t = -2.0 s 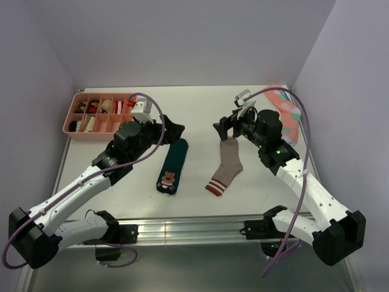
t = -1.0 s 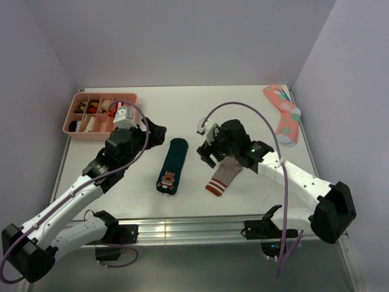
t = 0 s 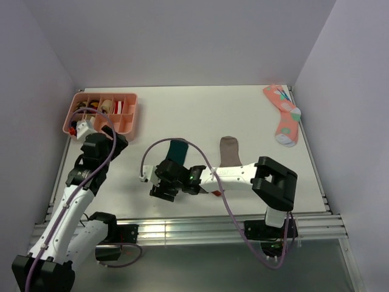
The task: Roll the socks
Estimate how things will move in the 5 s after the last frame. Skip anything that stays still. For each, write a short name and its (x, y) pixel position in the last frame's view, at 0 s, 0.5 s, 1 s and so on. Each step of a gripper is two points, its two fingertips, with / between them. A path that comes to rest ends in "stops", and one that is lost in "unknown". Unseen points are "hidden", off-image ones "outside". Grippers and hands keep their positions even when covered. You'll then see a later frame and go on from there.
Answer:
dark green bear sock: (173, 166) (173, 166) (173, 166) (173, 166) (173, 166) (174, 165) (179, 166) (181, 167) (182, 166) stops
robot's left gripper: (110, 148)/(123, 136) (105, 139)/(116, 128) (107, 137)/(118, 127) (107, 137)/(118, 126) (108, 136)/(119, 126) (117, 142)/(124, 136) (140, 154)/(142, 153) (162, 166)/(168, 167) (170, 174)/(176, 177) (174, 181)/(181, 184) (174, 182)/(180, 185)
robot's right gripper: (162, 195)/(165, 180) (161, 196)/(165, 182) (163, 193)/(166, 181) (164, 194)/(167, 183) (166, 196)/(168, 186) (169, 189)/(169, 187) (178, 189)/(178, 187) (180, 190)/(181, 189) (183, 189)/(183, 188) stops

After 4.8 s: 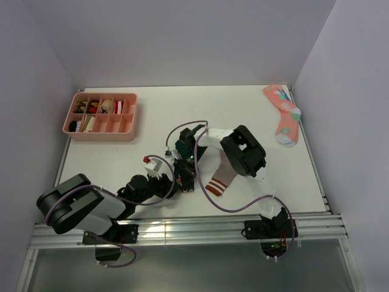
dark green bear sock: (184, 166) (185, 167) (185, 165) (185, 164) (186, 163) (188, 162) (188, 161) (187, 160) stops
robot's left gripper: (173, 182)/(180, 185) (175, 182)/(180, 185) (179, 183)/(179, 183) (178, 181)/(178, 181) (179, 180)/(179, 180) (182, 180)/(182, 180) (180, 179)/(180, 179) (176, 176)/(176, 176) stops
robot's right gripper: (184, 190)/(185, 190) (185, 190)/(185, 190) (185, 189)/(186, 189) (188, 179)/(191, 176) (200, 169)/(203, 165) (193, 182)/(194, 176) (188, 187)/(188, 181) (183, 189)/(183, 184) (181, 185)/(182, 179) (181, 182)/(182, 174) (184, 182)/(184, 179)

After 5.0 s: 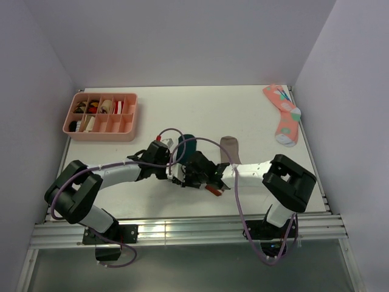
robot's left gripper: (177, 177)/(177, 177) (174, 177)/(174, 177) (176, 176)/(176, 176) (170, 176)/(175, 176) (175, 177)/(183, 180) (180, 177)/(188, 182) (186, 177)/(188, 178) stops
robot's right gripper: (184, 182)/(184, 179) (183, 178)/(183, 176) (185, 180)/(186, 179) (190, 182)/(191, 181) (191, 182)/(192, 182) (192, 182)/(192, 182) (192, 181)/(193, 181) (193, 178)/(196, 176) (209, 160)/(212, 157) (207, 171)/(209, 166) (200, 181)/(200, 173)

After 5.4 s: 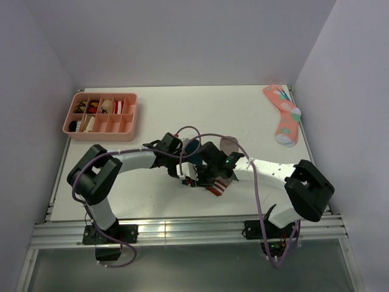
robot's left gripper: (188, 179)/(189, 179) (185, 178)/(185, 178) (184, 178)/(184, 178) (185, 179)/(185, 178) (188, 180)/(190, 179) (183, 179)/(188, 177) (176, 176)/(183, 175) (176, 176)/(184, 179) (189, 174)/(197, 179) (192, 178)/(198, 182) (195, 178)/(195, 178)
robot's right gripper: (198, 186)/(196, 178) (192, 187)/(191, 180) (192, 183)/(191, 177) (193, 182)/(193, 177) (197, 181)/(197, 179) (198, 182)/(198, 180) (199, 182)/(199, 180) (202, 183)/(202, 183) (202, 184)/(203, 183) stops

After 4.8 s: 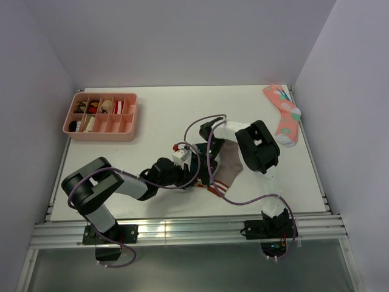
dark green bear sock: (200, 165) (185, 166) (172, 167) (168, 167) (167, 167) (167, 168) (167, 168) (167, 167) (166, 165) (163, 167) (162, 167)
robot's left gripper: (196, 179)/(196, 179) (185, 177)/(185, 177) (172, 182)/(172, 182) (164, 181)/(164, 181) (168, 183)/(168, 183) (169, 184)/(169, 184) (167, 182)/(167, 182) (166, 181)/(166, 181) (165, 179)/(165, 179) (163, 181)/(165, 180) (155, 175)/(159, 173)
robot's right gripper: (204, 184)/(205, 183) (201, 176)/(204, 172) (194, 166)/(196, 161) (179, 180)/(179, 174) (180, 185)/(180, 178) (175, 183)/(174, 176) (176, 187)/(175, 180) (174, 187)/(173, 180) (172, 186)/(172, 178) (172, 182)/(172, 180) (169, 181)/(169, 179)

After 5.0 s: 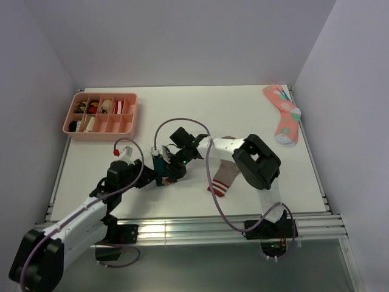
robot's left gripper: (155, 175)/(159, 173) (154, 167)/(158, 166) (161, 168)/(166, 168) (165, 172)/(170, 172) (168, 172)/(173, 173) (169, 172)/(173, 172) (168, 174)/(173, 174) (168, 176)/(173, 176) (168, 177)/(173, 176) (168, 180)/(174, 178) (167, 184)/(172, 182)
robot's right gripper: (169, 181)/(169, 179) (169, 182)/(169, 181) (173, 184)/(173, 183) (174, 184)/(174, 183) (175, 181)/(176, 181) stops

